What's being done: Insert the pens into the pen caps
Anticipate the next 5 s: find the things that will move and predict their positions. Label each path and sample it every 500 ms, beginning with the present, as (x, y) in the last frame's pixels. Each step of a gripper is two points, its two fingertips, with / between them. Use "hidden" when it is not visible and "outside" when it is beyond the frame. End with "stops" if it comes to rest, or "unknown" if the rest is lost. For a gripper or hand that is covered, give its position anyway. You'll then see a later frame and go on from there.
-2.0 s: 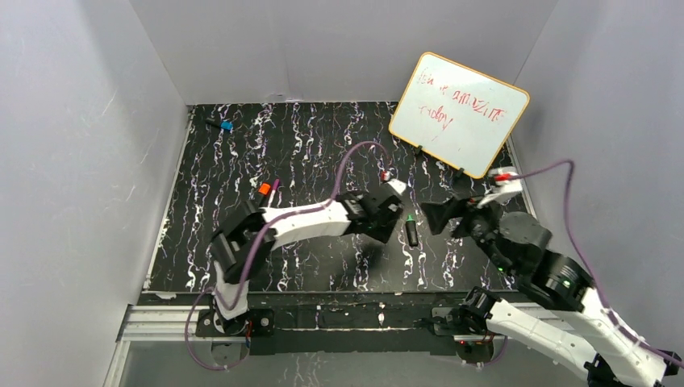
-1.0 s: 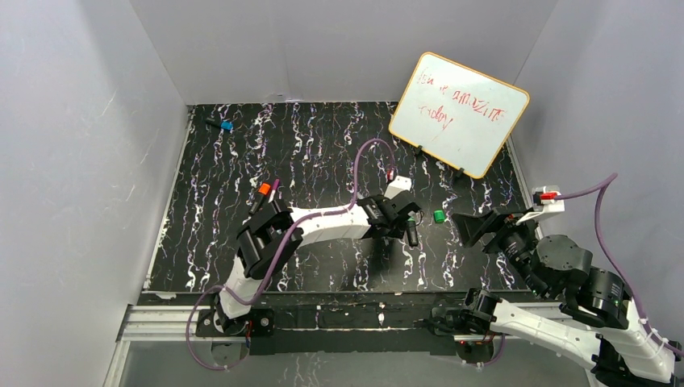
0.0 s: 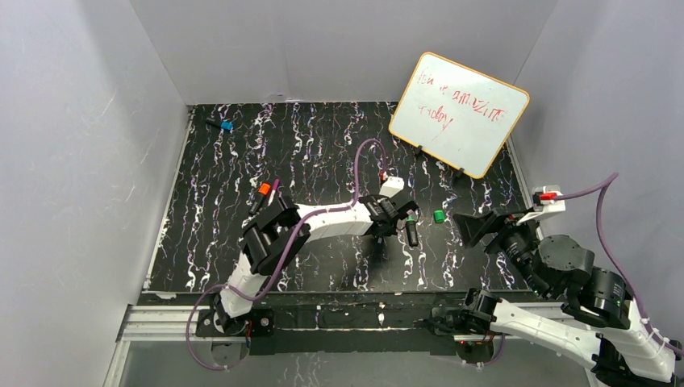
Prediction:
thin dark blue pen: (381, 237) (347, 241) (343, 230) (348, 215) (352, 212) (356, 215) (356, 215) (353, 215) (350, 213) stops
robot's left gripper: (382, 228)/(382, 228) (348, 238)/(349, 238) (351, 219)/(352, 220) (347, 214)/(347, 214) (354, 220)/(354, 220) (354, 220)/(355, 221) (355, 220)/(355, 221) (354, 221)/(358, 225) (355, 226)/(359, 231) stops
robot's right gripper: (455, 213)/(483, 211) (428, 224)/(453, 218) (368, 231)/(388, 219) (360, 226)/(375, 215) (350, 217)/(365, 207) (349, 212)/(360, 204) (351, 206)/(353, 205) (349, 206)/(349, 206) (342, 207)/(342, 207) stops

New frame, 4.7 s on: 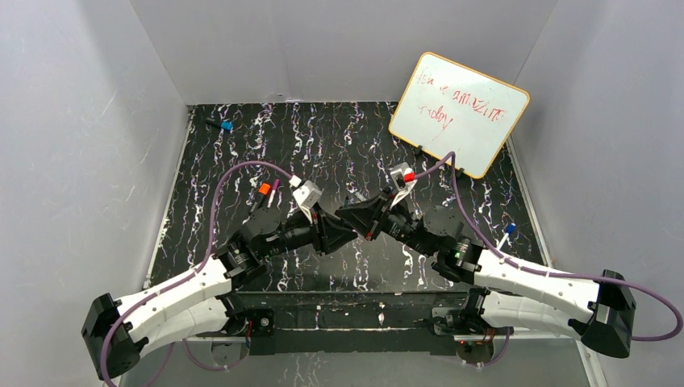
thin dark blue pen: (347, 213) (346, 213) (345, 214) (318, 212) (310, 209) (307, 206) (307, 205) (308, 206) stops
clear pen cap: (361, 199) hidden hidden (361, 199) (361, 199) (361, 199) (361, 199) (363, 199) (363, 194) (357, 186) (337, 173)
robot's left gripper: (355, 229)/(358, 233) (353, 229)/(356, 232) (354, 231)/(354, 232) (325, 219)/(326, 219) (307, 215)/(308, 215) (317, 218)/(318, 219) (318, 218)/(319, 219) (319, 219)/(319, 220) (318, 219)/(319, 220) (324, 218)/(325, 218) (332, 227)/(332, 228)
robot's right gripper: (338, 208)/(338, 208) (337, 209)/(337, 209) (327, 213)/(338, 203) (381, 201)/(402, 196) (364, 186)/(383, 181) (353, 189)/(363, 183) (355, 192)/(363, 187) (358, 194)/(363, 191) (359, 194)/(359, 194) (360, 164)/(360, 164) (329, 166)/(329, 166)

